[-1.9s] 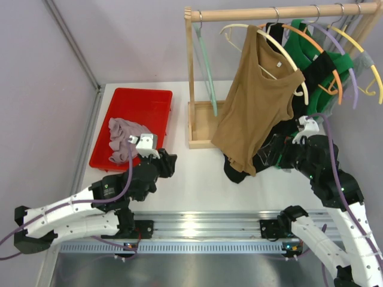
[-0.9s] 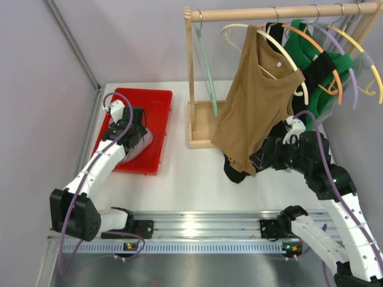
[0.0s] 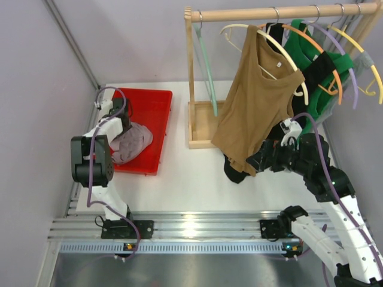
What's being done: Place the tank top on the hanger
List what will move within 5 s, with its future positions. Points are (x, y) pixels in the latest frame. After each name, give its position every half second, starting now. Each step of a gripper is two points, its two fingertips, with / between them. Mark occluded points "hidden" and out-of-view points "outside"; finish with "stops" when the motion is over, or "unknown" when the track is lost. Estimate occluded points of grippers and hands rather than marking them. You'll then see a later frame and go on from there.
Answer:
mauve tank top: (129, 141) (129, 141) (130, 138) (132, 128) (160, 150) (174, 162) (175, 165) (175, 166) (182, 161) (214, 134) (220, 147)
robot's left gripper: (112, 136)/(122, 130) (117, 132)/(118, 132) (115, 118)/(115, 118) (128, 97)/(128, 97) (166, 118)/(166, 118) (191, 156)/(191, 156) (192, 154)/(192, 154) (191, 152)/(191, 152) (188, 142)/(188, 142) (187, 92)/(187, 92) (186, 102)/(186, 102)
robot's right gripper: (247, 158)/(264, 156) (246, 160)/(263, 157) (245, 160)/(263, 158) (245, 157)/(263, 154) (245, 151)/(263, 150) (222, 173)/(235, 165) (194, 164)/(207, 158) (192, 157)/(193, 157) (210, 138)/(210, 138) (238, 99)/(238, 99) (234, 99)/(234, 99)

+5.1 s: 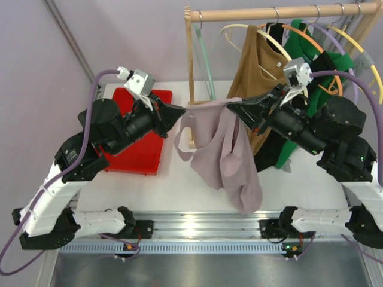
mauve tank top: (221, 151) (196, 157) (235, 142) (218, 142) (216, 141) (214, 139) (215, 140) (216, 141) (206, 143) (185, 143) (206, 137)
robot's left gripper: (183, 108)/(183, 108) (167, 112)/(167, 112) (163, 105)/(163, 105) (195, 161)/(200, 164) (194, 160)/(197, 163) (204, 161)/(208, 164) (212, 159)/(217, 160) (214, 155)/(218, 156) (200, 140)/(200, 140) (154, 96)/(154, 96) (171, 116)/(171, 116)
robot's right gripper: (229, 103)/(229, 103) (223, 118)/(223, 118) (223, 87)/(223, 87) (217, 93)/(217, 93) (215, 89)/(215, 89) (213, 87)/(213, 87) (213, 86)/(213, 86) (216, 89)/(216, 89) (229, 95)/(229, 95) (243, 85)/(243, 85) (248, 100)/(248, 100)

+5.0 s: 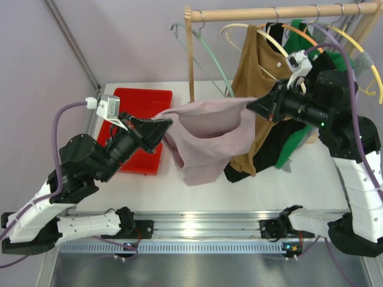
mauve tank top: (207, 136) (208, 174) (207, 181) stops
mint green hanger: (206, 59) (205, 59) (205, 59) (205, 59) (205, 59) (205, 59) (205, 59) (205, 59) (207, 58) (211, 56) (217, 55)
robot's left gripper: (171, 119)/(171, 119) (194, 160)/(194, 160) (186, 165)/(186, 165) (181, 156)/(186, 155) (173, 147)/(178, 146) stops
robot's right gripper: (248, 104)/(248, 104) (239, 152)/(239, 152) (240, 163)/(241, 163) (239, 161)/(251, 161) (242, 147)/(258, 146) (247, 70)/(268, 62) (213, 77)/(232, 67) (213, 74)/(224, 68) (217, 71)/(219, 71) (219, 68)/(221, 67) (227, 65)/(229, 64)

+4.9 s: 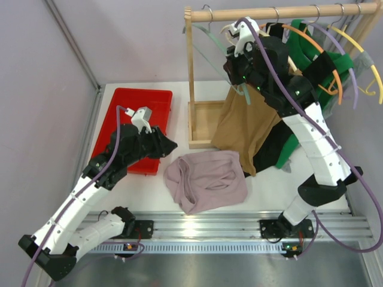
mint green hanger: (217, 55) (223, 54) (231, 63) (238, 116) (245, 152) (245, 154) (250, 166) (248, 185) (240, 186) (233, 187) (226, 185)
robot's left gripper: (171, 145)/(176, 144) (171, 146)/(176, 145) (175, 151)/(181, 150) (189, 177)/(196, 178) (186, 179)/(193, 179) (189, 179)/(193, 180) (190, 173)/(190, 173) (188, 174)/(188, 174) (191, 175)/(191, 175) (193, 177)/(193, 177) (190, 169)/(190, 169)
robot's right gripper: (225, 65)/(226, 65) (228, 63)/(230, 62) (237, 66)/(239, 66) (249, 125)/(250, 124) (256, 160)/(258, 160) (256, 162)/(257, 161) (264, 174)/(265, 173) (263, 193)/(264, 193) (253, 197)/(254, 196) (247, 197)/(247, 196) (240, 196)/(240, 195)

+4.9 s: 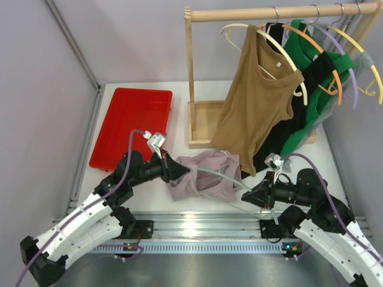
mint green hanger: (226, 185) (223, 184) (220, 183) (218, 182) (218, 182) (217, 181) (217, 181) (212, 184) (207, 186) (205, 190) (205, 189)
robot's left gripper: (189, 169)/(189, 169) (184, 167)/(184, 167) (178, 161)/(183, 164) (200, 164)/(206, 169) (208, 155)/(215, 160) (213, 157)/(220, 161) (216, 159)/(216, 159) (213, 162)/(213, 162) (207, 165)/(207, 165) (207, 170)/(207, 170) (207, 170)/(207, 170)
robot's right gripper: (242, 197)/(242, 196) (235, 191)/(235, 190) (233, 190)/(234, 189) (233, 190)/(233, 189) (233, 189)/(233, 189) (232, 189)/(233, 189) (232, 189)/(232, 188) (234, 180)/(241, 175) (235, 174)/(241, 173) (227, 175)/(234, 175) (223, 175)/(230, 175)

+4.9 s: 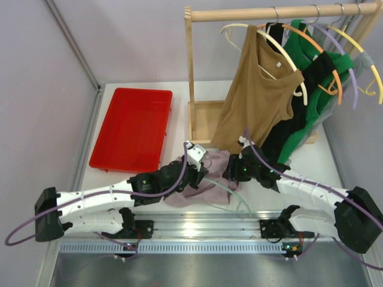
mint green hanger: (205, 190) (202, 183) (198, 178) (185, 172) (182, 173) (179, 173) (181, 174) (191, 174) (197, 173) (201, 171) (203, 170)
robot's left gripper: (207, 170)/(207, 170) (205, 168)/(205, 168) (193, 157)/(193, 157) (180, 152)/(180, 152) (175, 153)/(175, 153) (174, 155)/(174, 155) (174, 156)/(174, 156) (186, 157)/(186, 157) (197, 154)/(197, 154) (202, 149)/(202, 149) (199, 153)/(199, 153)
robot's right gripper: (223, 176)/(231, 176) (228, 179)/(228, 179) (236, 176)/(236, 176) (242, 179)/(242, 179) (242, 177)/(242, 177) (242, 172)/(242, 172) (244, 170)/(244, 170) (236, 162)/(236, 162) (235, 154)/(235, 154) (238, 150)/(239, 150) (239, 153)/(250, 145)

